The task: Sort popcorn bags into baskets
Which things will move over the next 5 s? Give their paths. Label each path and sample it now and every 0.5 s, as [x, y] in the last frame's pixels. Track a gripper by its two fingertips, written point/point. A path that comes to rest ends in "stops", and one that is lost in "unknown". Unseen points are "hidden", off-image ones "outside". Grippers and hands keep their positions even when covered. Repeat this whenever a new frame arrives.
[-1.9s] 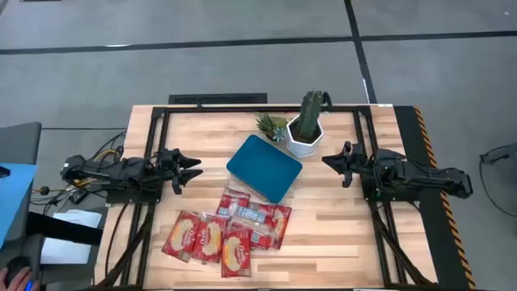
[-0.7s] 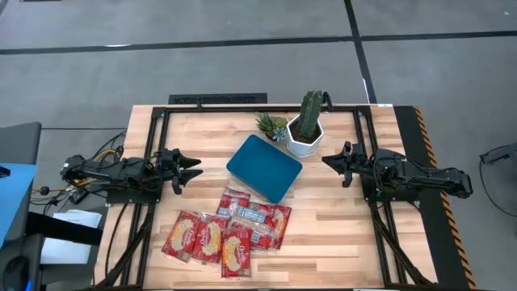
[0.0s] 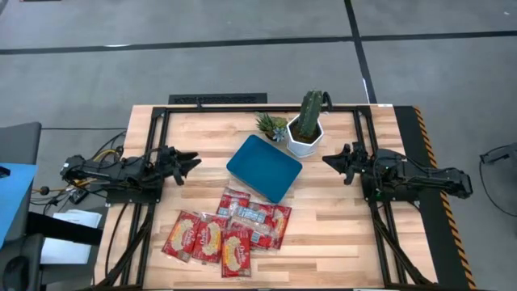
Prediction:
red popcorn bag: [183, 235] [183, 235] [183, 235] [183, 235] [183, 235] [186, 248] [189, 261] [193, 252] [200, 223] [214, 205] [226, 185]
red popcorn bag: [210, 238] [210, 238] [210, 238] [210, 238] [210, 238] [211, 245] [212, 252] stops
red popcorn bag: [236, 253] [236, 253] [236, 253] [236, 253] [236, 253] [237, 256] [240, 261] stops
robot's left gripper: [198, 152]/[200, 160] [201, 163]/[198, 166] [194, 190]/[200, 193] [183, 208]/[191, 214] [173, 213]/[186, 221] [179, 222]/[191, 228] [187, 237]/[189, 239] [194, 229]/[194, 229] [195, 208]/[195, 208] [203, 188]/[203, 188] [219, 172]/[219, 172]

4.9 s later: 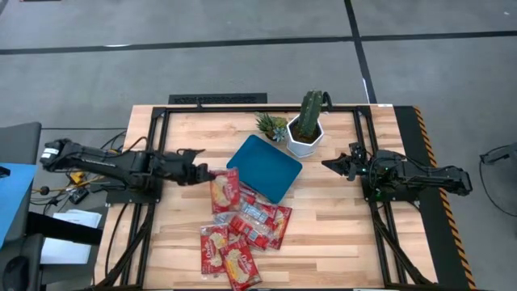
red popcorn bag: [225, 190] [233, 162] [254, 153] [262, 162] [270, 171] [275, 177] stops
robot's left gripper: [216, 176]/[216, 176] [222, 148]/[222, 148] [252, 135]/[252, 135] [271, 151]/[271, 151] [273, 154]/[274, 154] [268, 152]/[274, 156] [238, 170]/[240, 177] [201, 190]/[212, 204] [187, 227]/[201, 233] [193, 234]/[205, 237] [204, 238]/[215, 239]

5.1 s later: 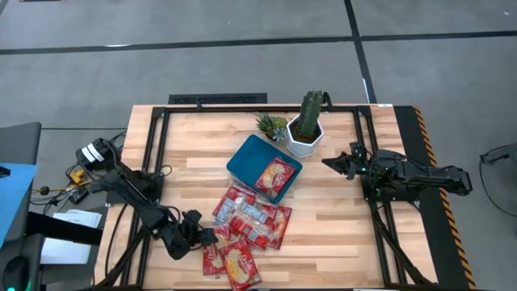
red popcorn bag: [217, 251] [218, 250] [209, 236] [204, 219] [216, 190] [230, 159] [253, 145] [252, 154] [252, 159] [256, 162] [256, 162]
robot's left gripper: [206, 240]/[217, 241] [212, 236]/[213, 236] [209, 233]/[209, 233] [199, 208]/[199, 208] [212, 176]/[212, 176] [229, 146]/[229, 146] [256, 134]/[256, 135] [255, 142]/[255, 142] [253, 145]/[254, 146] [244, 144]/[249, 147] [223, 182]/[229, 188]

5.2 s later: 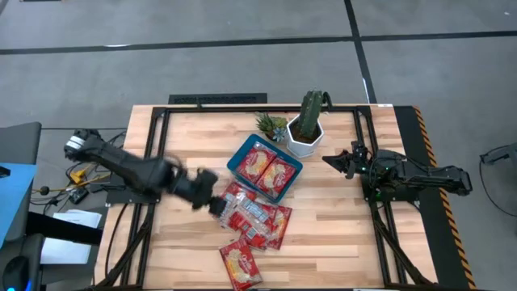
red popcorn bag: [241, 264] [241, 264] [241, 264] [241, 264] [241, 265] [237, 264] [230, 246] [227, 219] [223, 208] [214, 212] [211, 214]
robot's left gripper: [216, 205]/[225, 210] [211, 240]/[221, 244] [221, 239]/[229, 249] [225, 245]/[231, 256] [229, 247]/[232, 255] [229, 249]/[229, 249] [220, 236]/[220, 236] [224, 207]/[224, 207] [229, 185]/[229, 185] [208, 181]/[210, 184] [200, 192]/[211, 198]

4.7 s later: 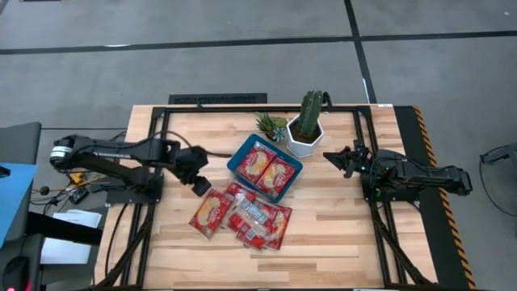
red popcorn bag: [211, 213] [211, 214] [212, 215] [216, 215] [225, 203] [245, 190] [265, 177] [275, 175] stops
robot's left gripper: [201, 183]/[208, 189] [203, 195]/[214, 200] [211, 204]/[217, 208] [214, 207]/[215, 207] [226, 184]/[226, 184] [263, 152]/[263, 152] [275, 159]/[275, 159] [276, 159]/[281, 162] [250, 174]/[252, 183] [255, 198]/[251, 211] [265, 211]/[257, 226]

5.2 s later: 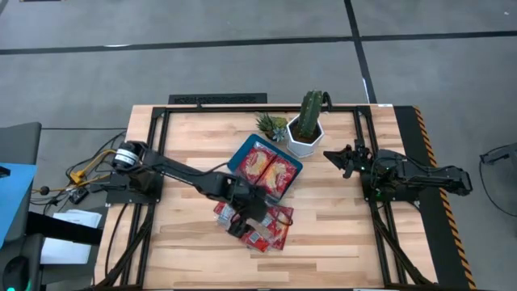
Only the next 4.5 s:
robot's left gripper: [265, 214]/[257, 229] [267, 217]/[259, 233] [263, 219]/[257, 232] [260, 225]/[260, 225] [256, 219]/[256, 219] [249, 217]/[249, 219] [257, 202]/[252, 217] [257, 210]/[251, 223] [250, 216]/[250, 216] [247, 214]/[247, 214]

